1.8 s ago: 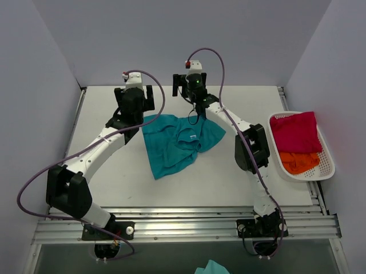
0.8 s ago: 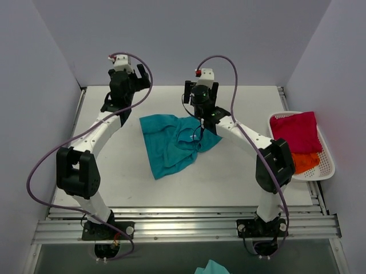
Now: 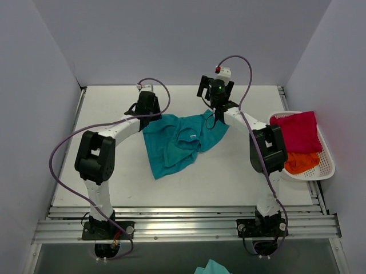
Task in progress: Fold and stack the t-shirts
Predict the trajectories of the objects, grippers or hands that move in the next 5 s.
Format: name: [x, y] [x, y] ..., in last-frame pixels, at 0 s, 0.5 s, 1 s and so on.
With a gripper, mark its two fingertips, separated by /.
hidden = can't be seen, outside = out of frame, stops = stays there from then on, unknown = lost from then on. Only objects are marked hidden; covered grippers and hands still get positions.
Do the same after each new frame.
robot's left gripper: [151, 114]/[159, 112] [136, 127]/[152, 119] [142, 132]/[155, 123] [144, 132]/[155, 122] [144, 135]/[156, 125] [143, 130]/[154, 120] [144, 130]/[151, 123] [145, 125]/[145, 125] [135, 117]/[135, 117] [132, 118]/[132, 118] [131, 118]/[131, 118]
robot's right gripper: [202, 87]/[218, 91] [200, 87]/[217, 91] [201, 86]/[217, 92] [202, 87]/[218, 92] [202, 87]/[218, 93] [202, 89]/[218, 95] [203, 89]/[219, 95] [211, 91]/[226, 98] [225, 117]/[237, 127] [217, 112]/[228, 122] [214, 110]/[222, 116]

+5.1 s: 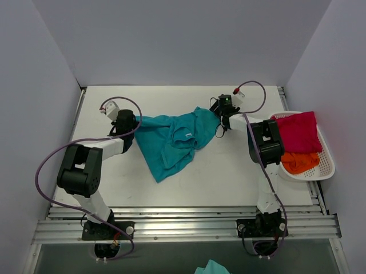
teal t-shirt: [174, 140] [173, 139] [169, 124] [177, 103] [183, 127] [187, 151] [177, 150] [173, 139] stops
robot's left gripper: [131, 119]/[131, 119] [130, 121]/[130, 121] [113, 88]/[113, 88] [98, 77]/[98, 77] [66, 99]/[66, 99] [99, 84]/[99, 84] [120, 110]/[120, 110] [115, 100]/[124, 91] [101, 98]/[112, 86] [120, 133]/[136, 123] [113, 159]/[129, 148]
robot's right gripper: [213, 109]/[221, 115] [213, 113]/[213, 113] [224, 87]/[224, 87] [244, 59]/[244, 59] [300, 63]/[300, 63] [229, 43]/[229, 43] [211, 90]/[211, 90] [202, 83]/[215, 89] [214, 79]/[229, 87] [199, 128]/[217, 135] [212, 170]/[228, 179]

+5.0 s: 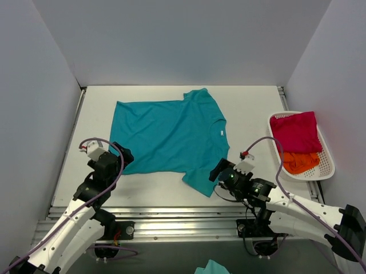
robot's left gripper: [113, 161]/[128, 149] [113, 165]/[129, 154] [113, 164]/[128, 153] [113, 164]/[128, 153] [116, 172]/[131, 160] [137, 155]/[152, 150] [120, 172]/[134, 156] [115, 181]/[125, 166] [120, 180]/[129, 167] [120, 184]/[127, 173] [124, 179]/[124, 179]
robot's right gripper: [211, 173]/[227, 182] [197, 197]/[215, 203] [197, 188]/[209, 193] [204, 191]/[204, 191] [218, 180]/[218, 180] [220, 178]/[220, 178] [221, 176]/[221, 176] [222, 174]/[222, 174] [222, 174]/[222, 174] [226, 172]/[226, 172] [227, 171]/[227, 171]

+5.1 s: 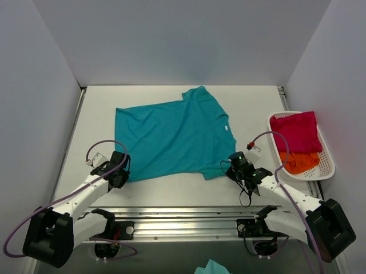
teal t-shirt: [177, 139] [177, 138] [177, 135] [176, 132] [175, 129] [175, 126] [174, 122] [172, 121] [170, 119] stops
robot's left gripper: [124, 179]/[124, 179] [122, 174]/[122, 174] [123, 160]/[123, 160] [125, 149]/[125, 149] [123, 144]/[123, 144] [122, 138]/[122, 138] [122, 140]/[122, 140] [119, 141]/[120, 138] [117, 140]/[123, 127] stops
robot's right gripper: [229, 171]/[229, 171] [233, 166]/[233, 166] [227, 151]/[227, 151] [219, 132]/[219, 132] [212, 124]/[212, 124] [212, 117]/[212, 117] [213, 116]/[213, 116] [207, 107]/[207, 107] [196, 103]/[211, 110] [187, 105]/[203, 112] [184, 107]/[199, 113]

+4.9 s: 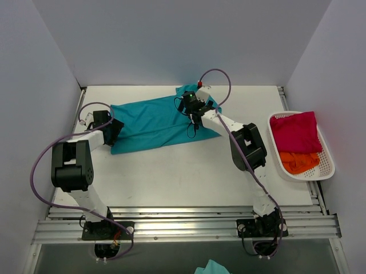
robot's left gripper: [116, 139]/[122, 126] [116, 139]/[122, 126] [116, 138]/[123, 125] [116, 136]/[123, 123] [116, 133]/[123, 120] [104, 104]/[113, 91] [111, 122]/[118, 111] [106, 136]/[114, 123] [114, 153]/[122, 141] [117, 152]/[125, 140] [120, 145]/[124, 140]
robot's right gripper: [184, 107]/[199, 113] [185, 112]/[199, 118] [182, 111]/[196, 117] [175, 102]/[189, 109] [175, 93]/[189, 100] [192, 64]/[208, 72] [218, 99]/[232, 107] [235, 109]/[249, 122] [217, 131]/[231, 141] [216, 125]/[229, 136] [222, 129]/[222, 129]

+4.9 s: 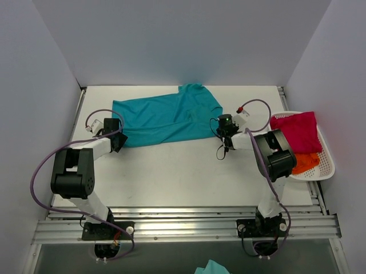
teal t-shirt: [170, 118] [173, 120] [178, 136] [181, 147] stops
robot's left gripper: [120, 146]/[124, 140] [122, 144]/[122, 144] [122, 158]/[122, 158] [113, 173]/[123, 158] [108, 156]/[118, 140] [106, 120]/[116, 106] [113, 125]/[123, 112] [114, 125]/[124, 112] [117, 126]/[126, 114] [124, 129]/[134, 117] [126, 126]/[132, 119]
robot's right gripper: [222, 128]/[223, 129] [225, 135]/[225, 135] [233, 153]/[233, 153] [236, 157]/[247, 172] [232, 137]/[245, 151] [218, 95]/[232, 105] [213, 104]/[226, 113] [212, 109]/[215, 110] stops

